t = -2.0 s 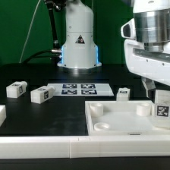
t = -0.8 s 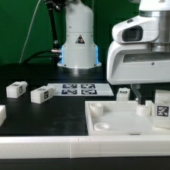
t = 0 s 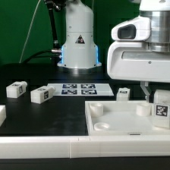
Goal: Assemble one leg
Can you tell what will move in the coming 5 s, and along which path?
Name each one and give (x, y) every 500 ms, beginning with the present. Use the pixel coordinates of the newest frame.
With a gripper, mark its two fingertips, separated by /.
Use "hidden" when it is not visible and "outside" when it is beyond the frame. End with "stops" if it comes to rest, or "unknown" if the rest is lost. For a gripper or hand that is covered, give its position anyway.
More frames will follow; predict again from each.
gripper: (155, 102)/outside (157, 102)/(168, 106) (164, 102)/(168, 107) (167, 102)/(168, 107) (160, 100)/outside (152, 100)/outside (147, 101)/outside (146, 103)/outside (153, 103)/(168, 105) (155, 103)/(168, 106) (161, 103)/(168, 107)

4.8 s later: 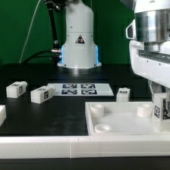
gripper: (160, 103)/(168, 107) (164, 103)/(166, 108) (165, 103)/(164, 108) (160, 100)/(166, 111) (153, 101)/outside (146, 102)/outside (144, 105)/outside (153, 105)/(168, 106) (156, 104)/(168, 107) (162, 104)/(168, 108) (165, 104)/(165, 108)

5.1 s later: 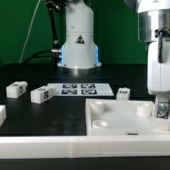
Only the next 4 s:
white table leg: (162, 111) (161, 112) (161, 112) (161, 112) (161, 112) (161, 112) (151, 112) (141, 112) (140, 112)
white square tabletop: (127, 120) (126, 121) (126, 121) (126, 121) (126, 121) (126, 121) (120, 120) (114, 119) (113, 119)
gripper: (165, 104)/(164, 108) (163, 103)/(162, 109) (154, 102)/(167, 111) (147, 102)/outside (142, 103)/outside (146, 105)/outside (146, 105)/(162, 107) (131, 104)/(146, 107) (124, 102)/(155, 110)

